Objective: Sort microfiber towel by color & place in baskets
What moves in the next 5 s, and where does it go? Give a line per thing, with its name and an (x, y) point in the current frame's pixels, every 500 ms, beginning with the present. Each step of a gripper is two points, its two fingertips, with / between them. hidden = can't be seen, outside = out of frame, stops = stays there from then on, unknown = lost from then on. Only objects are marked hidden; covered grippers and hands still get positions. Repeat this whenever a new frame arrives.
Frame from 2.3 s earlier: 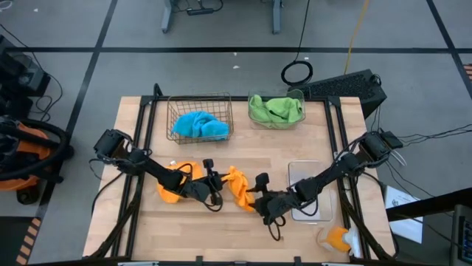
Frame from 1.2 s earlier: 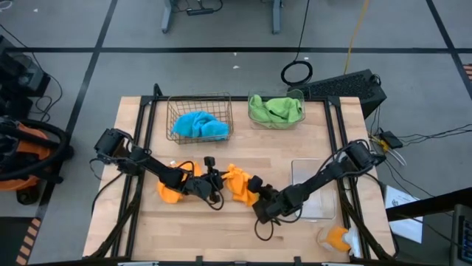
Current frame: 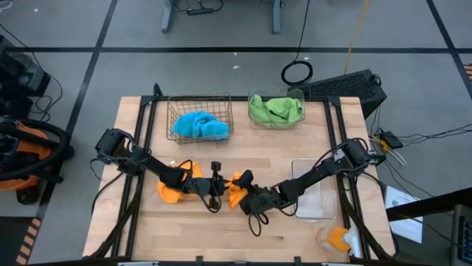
crumpled orange towel: (237, 190) (235, 190) (235, 190) (259, 182) (282, 174) (302, 168) (305, 175) (307, 180) (307, 182) (308, 185) (309, 189)
robot's left gripper: (234, 184)/(234, 186) (234, 184)/(234, 190) (230, 180)/(231, 192) (219, 171)/(221, 184) (214, 170)/(216, 182) (214, 170)/(217, 182) (214, 170)/(217, 182) (214, 170)/(217, 182) (212, 172)/(215, 185) (210, 178)/(212, 191) (201, 179)/(203, 193)
robot's right gripper: (235, 191)/(232, 181) (234, 188)/(233, 186) (234, 190)/(234, 190) (240, 188)/(240, 188) (277, 176)/(277, 176) (306, 165)/(306, 165) (308, 172)/(308, 171) (306, 181)/(308, 176) (309, 181)/(312, 172) (308, 184)/(313, 173) (298, 195)/(301, 182)

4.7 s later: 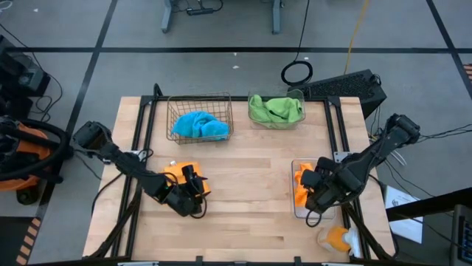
orange towel with white tag: (181, 182) (181, 182) (181, 182) (183, 182) (185, 182) (186, 181) (192, 185) (201, 196) (207, 198) stops
robot's left gripper: (208, 179)/(210, 192) (191, 182)/(192, 195) (166, 174)/(172, 190) (163, 166)/(171, 184) (170, 178)/(176, 195) (172, 179)/(177, 193) (183, 187)/(183, 188) (198, 194)/(197, 196) (203, 197)/(203, 199) (211, 197)/(210, 199) (212, 195)/(212, 198)
robot's right gripper: (308, 190)/(312, 177) (284, 209)/(284, 194) (265, 220)/(264, 205) (260, 219)/(259, 205) (259, 220)/(258, 205) (258, 219)/(257, 205) (252, 217)/(251, 202) (228, 208)/(229, 193) (216, 206)/(217, 184) (213, 202)/(213, 180) (214, 204)/(211, 183)

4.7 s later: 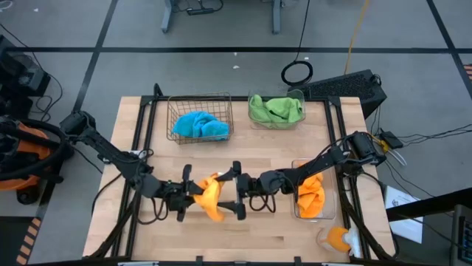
orange towel with white tag: (209, 196) (210, 199) (211, 202) (220, 201) (240, 192) (260, 184) (286, 181) (305, 182) (306, 188) (308, 192) (308, 193)
robot's left gripper: (211, 196)/(211, 198) (215, 195)/(215, 197) (219, 197)/(218, 205) (216, 201)/(211, 223) (209, 194)/(209, 217) (201, 178)/(206, 199) (205, 177)/(210, 198) (211, 175)/(215, 196) (211, 174)/(215, 195) stops
robot's right gripper: (213, 202)/(212, 180) (213, 202)/(211, 185) (214, 203)/(212, 193) (213, 197)/(213, 196) (217, 196)/(217, 195) (249, 178)/(249, 177) (289, 177)/(289, 177) (311, 172)/(311, 171) (311, 191)/(311, 190) stops

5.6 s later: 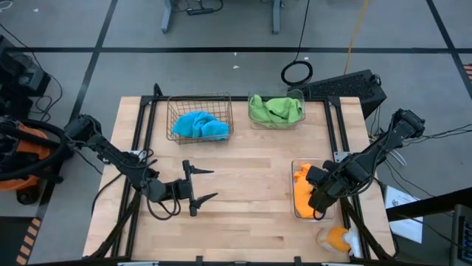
robot's left gripper: (214, 172)/(218, 194) (215, 173)/(218, 195) (215, 173)/(218, 195) (215, 173)/(218, 195) (215, 173)/(218, 194) (214, 171)/(217, 193) (209, 173)/(210, 181) (210, 164)/(210, 164) (202, 161)/(202, 161) (195, 158)/(195, 158) (192, 162)/(192, 162)
robot's right gripper: (311, 193)/(314, 187) (311, 192)/(314, 184) (307, 198)/(307, 197) (305, 190)/(305, 190) (304, 194)/(304, 194) (290, 177)/(290, 177) (277, 172)/(277, 172) (278, 172)/(278, 172) (282, 171)/(282, 171) (284, 170)/(284, 170) (286, 170)/(286, 170)

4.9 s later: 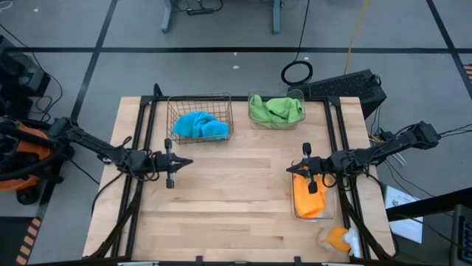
robot's left gripper: (193, 161)/(193, 162) (191, 161)/(191, 161) (193, 152)/(193, 153) (191, 153)/(191, 153) (185, 150)/(185, 150) stops
robot's right gripper: (286, 170)/(286, 170) (286, 170)/(286, 170) (286, 170)/(286, 170) (286, 170)/(286, 170) (286, 169)/(286, 169) (290, 165)/(290, 165) (296, 167)/(296, 167) (298, 165)/(298, 165) (298, 167)/(298, 167) (296, 160)/(296, 160) (296, 161)/(296, 161)

